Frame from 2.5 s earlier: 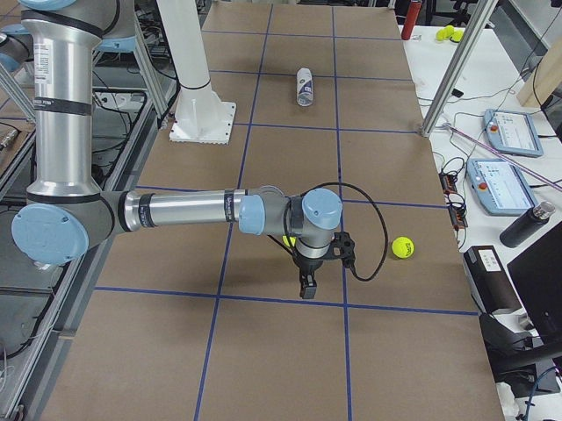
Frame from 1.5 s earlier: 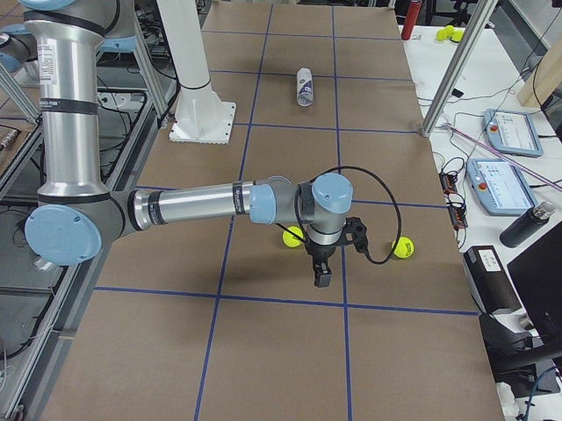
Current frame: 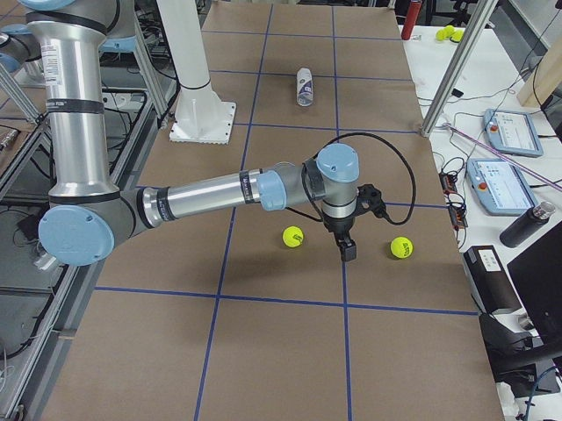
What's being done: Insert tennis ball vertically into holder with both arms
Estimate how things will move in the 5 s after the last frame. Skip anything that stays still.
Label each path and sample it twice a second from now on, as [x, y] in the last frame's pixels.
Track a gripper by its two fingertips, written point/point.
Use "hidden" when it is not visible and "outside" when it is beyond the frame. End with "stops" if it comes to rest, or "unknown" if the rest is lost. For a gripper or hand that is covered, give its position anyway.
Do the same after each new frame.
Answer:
robot's left gripper: outside/[331, 4] [338, 23]/[327, 28] [327, 57]/[311, 61] [315, 72]/[298, 74] [314, 76]/[296, 77] [314, 86]/[296, 87] [317, 92]/[299, 93] [317, 95]/[299, 96] [315, 96]/[297, 97] [311, 100]/[293, 100] [309, 102]/[293, 102]

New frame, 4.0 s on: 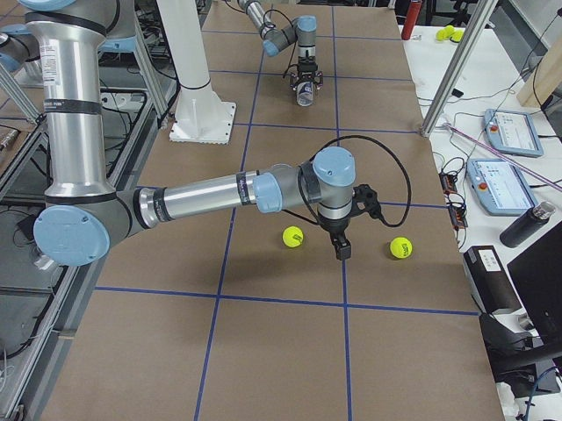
white tennis ball can: [305, 87] [304, 88] [303, 88] [302, 86] [301, 82] [297, 84] [292, 90] [287, 96] [284, 99] stops
robot's left gripper: [315, 96]/[297, 97] [311, 100]/[293, 100] [309, 102]/[293, 102] [307, 99]/[292, 99] [309, 92]/[292, 91] [306, 89]/[289, 87] [308, 96]/[291, 92] [299, 98]/[282, 92] [283, 104]/[266, 97] [277, 98]/[260, 91] [293, 94]/[275, 88]

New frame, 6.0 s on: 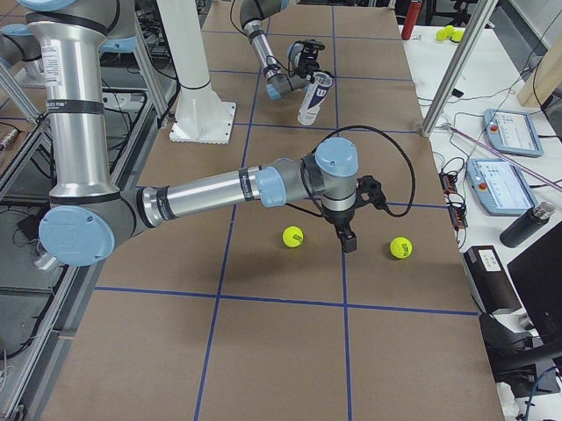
robot's left gripper: [331, 84]/[315, 82] [339, 85]/[323, 85] [339, 86]/[323, 88] [332, 90]/[315, 91] [329, 91]/[312, 92] stops

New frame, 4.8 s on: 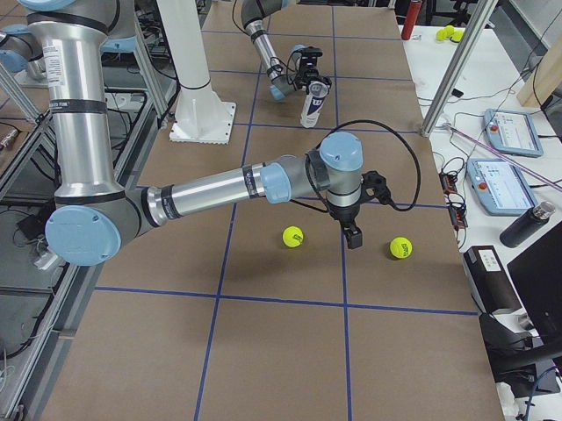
robot's left gripper: [327, 93]/[309, 94] [328, 92]/[310, 93] [329, 91]/[310, 92] [329, 91]/[309, 92] [329, 89]/[309, 89] [341, 82]/[321, 81] [343, 80]/[324, 80] [330, 92]/[311, 88] [317, 106]/[299, 103] [318, 110]/[299, 109] [319, 113]/[300, 112]

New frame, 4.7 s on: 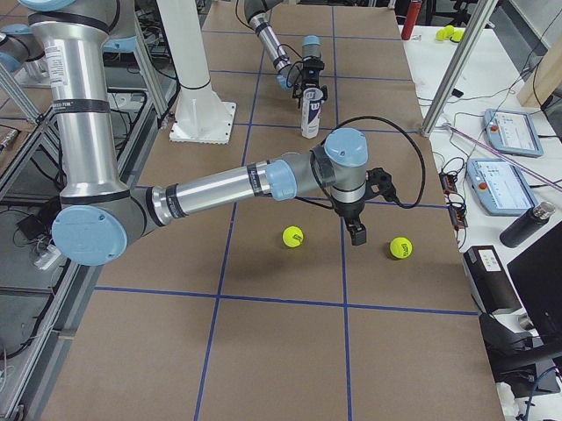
yellow tennis ball: [292, 237] [292, 237] [292, 237] [292, 237] [292, 237] [292, 237] [292, 237] [292, 237] [292, 237] [294, 232] [304, 196]
robot's right gripper: [343, 216]/[356, 242] [343, 217]/[356, 243] [341, 225]/[352, 252] [339, 223]/[342, 250] [335, 219]/[332, 244] [327, 214]/[324, 236] [312, 215]/[311, 237] [300, 221]/[300, 242] [294, 225]/[294, 246] [294, 228]/[294, 242] [307, 201]/[308, 215]

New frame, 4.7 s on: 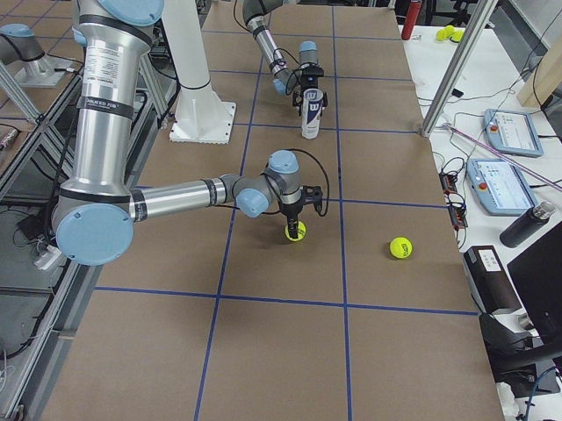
yellow tennis ball: [295, 231] [308, 181] [321, 131] [329, 93] [320, 88] [315, 84] stops
robot's right gripper: [296, 223]/[296, 237] [314, 186]/[315, 201] [328, 120]/[326, 137] [331, 81]/[326, 97] [321, 78]/[316, 93] [314, 80]/[310, 94] [317, 78]/[312, 91] [320, 75]/[315, 87] stops

